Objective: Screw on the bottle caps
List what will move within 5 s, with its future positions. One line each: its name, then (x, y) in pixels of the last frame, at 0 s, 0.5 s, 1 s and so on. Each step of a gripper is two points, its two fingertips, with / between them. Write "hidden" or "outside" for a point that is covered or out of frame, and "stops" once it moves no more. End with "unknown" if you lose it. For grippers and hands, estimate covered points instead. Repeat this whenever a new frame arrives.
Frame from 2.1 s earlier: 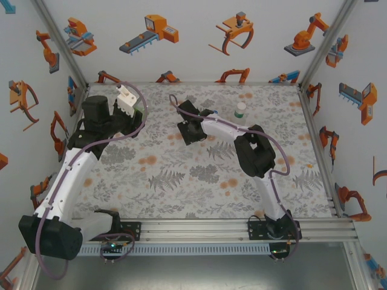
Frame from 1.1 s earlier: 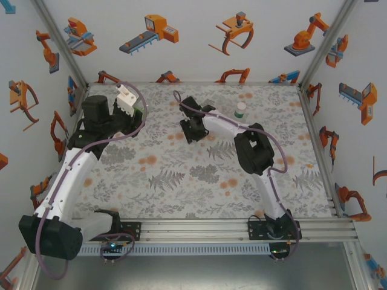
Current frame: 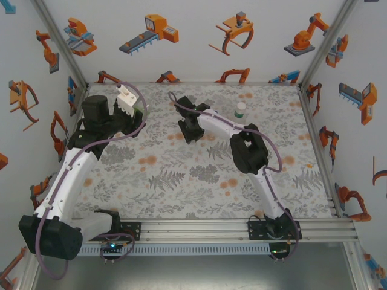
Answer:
clear bottle with light green label: (136, 114) (146, 118) (160, 131) (172, 144) (177, 156) (178, 159) (178, 160) (178, 162) (177, 163) stops
white bottle cap: hidden hidden hidden (205, 140) (203, 151) (200, 154) (198, 155) (198, 157) (198, 159) stops
robot's left gripper: (138, 108)/(147, 115) (146, 114)/(154, 121) (162, 123)/(167, 134) (178, 144)/(178, 158) (181, 153)/(180, 167) (181, 154)/(180, 167) (181, 155)/(179, 168) (181, 157)/(180, 170) (182, 160)/(179, 173) stops
robot's right gripper: (185, 135)/(191, 132) (189, 123)/(195, 121) (197, 125)/(204, 120) (203, 141)/(205, 131) (201, 155)/(201, 144) (197, 156)/(197, 146) (194, 158)/(194, 147) (194, 161)/(192, 151) (194, 166)/(193, 155) (194, 169)/(191, 158) (191, 166)/(190, 155)

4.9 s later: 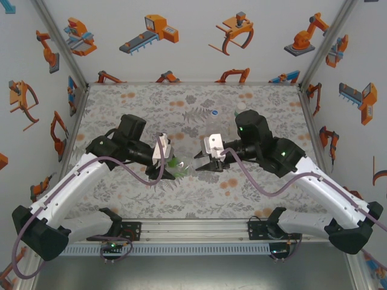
clear bottle with light green label: (177, 166) (175, 158) (172, 150) (172, 149) (176, 154) (178, 159) stops
white bottle cap: (197, 163) (193, 152) hidden hidden (195, 149) (197, 154) (198, 158) (198, 158) (195, 156) hidden hidden
robot's left gripper: (182, 162)/(179, 175) (178, 154)/(178, 167) (175, 143)/(178, 155) (174, 142)/(177, 154) (179, 146)/(180, 159) (182, 154)/(181, 168) (183, 156)/(181, 170) (183, 157)/(181, 171) (182, 157)/(181, 170) stops
robot's right gripper: (192, 168)/(190, 157) (188, 150)/(191, 142) (193, 128)/(198, 129) (194, 126)/(198, 130) (198, 129)/(208, 125) (199, 164)/(200, 146) (193, 168)/(191, 152) (192, 164)/(191, 153) (191, 153)/(193, 145) (193, 139)/(198, 140) (192, 135)/(200, 136)

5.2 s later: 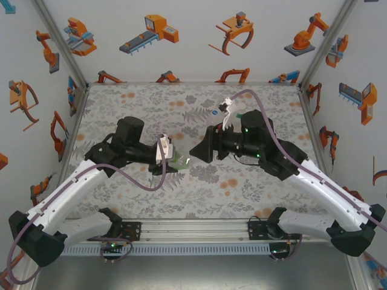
robot's right gripper: (192, 139)/(202, 134) (200, 172)/(200, 152) (199, 172)/(196, 156) (198, 170)/(195, 156) (197, 168)/(195, 158) (195, 164)/(195, 154) (190, 145)/(195, 144) (194, 143)/(200, 141) (195, 165)/(197, 150) (193, 169)/(192, 152) (191, 165)/(190, 153)

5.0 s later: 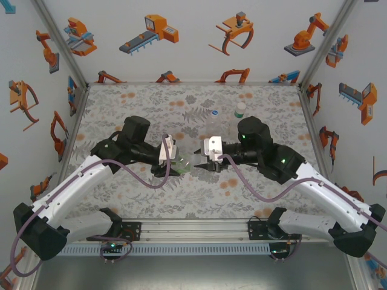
clear bottle with light green label: (180, 164) (179, 164) (178, 161) (178, 158) (175, 155) (178, 152) (193, 146) (210, 140) stops
white bottle cap: (198, 159) (197, 159) (194, 155) hidden hidden hidden hidden hidden hidden hidden (214, 127)
robot's left gripper: (185, 159)/(183, 172) (185, 159)/(183, 172) (183, 155)/(182, 168) (183, 151)/(183, 165) (181, 146)/(182, 159) (180, 140)/(183, 164) (178, 137)/(182, 164) (178, 137)/(182, 163) (178, 137)/(182, 163) (177, 135)/(182, 161) (163, 118)/(178, 139)
robot's right gripper: (191, 165)/(190, 153) (190, 162)/(190, 151) (190, 151)/(193, 143) (189, 142)/(198, 133) (188, 137)/(194, 135) (189, 134)/(196, 133) (197, 131)/(205, 129) (204, 129)/(211, 126) (203, 129)/(214, 124) (206, 118)/(219, 113) (241, 125)/(265, 120)

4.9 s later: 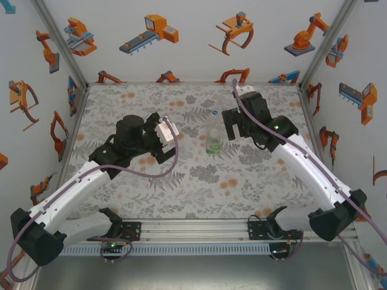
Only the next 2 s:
robot's left gripper: (169, 123)/(181, 146) (134, 131)/(154, 141) (114, 140)/(135, 143) (115, 137)/(135, 138) (112, 136)/(132, 135)
robot's right gripper: (229, 120)/(254, 113) (259, 148)/(282, 146) (264, 139)/(286, 142) (266, 135)/(286, 139) (263, 134)/(284, 138)

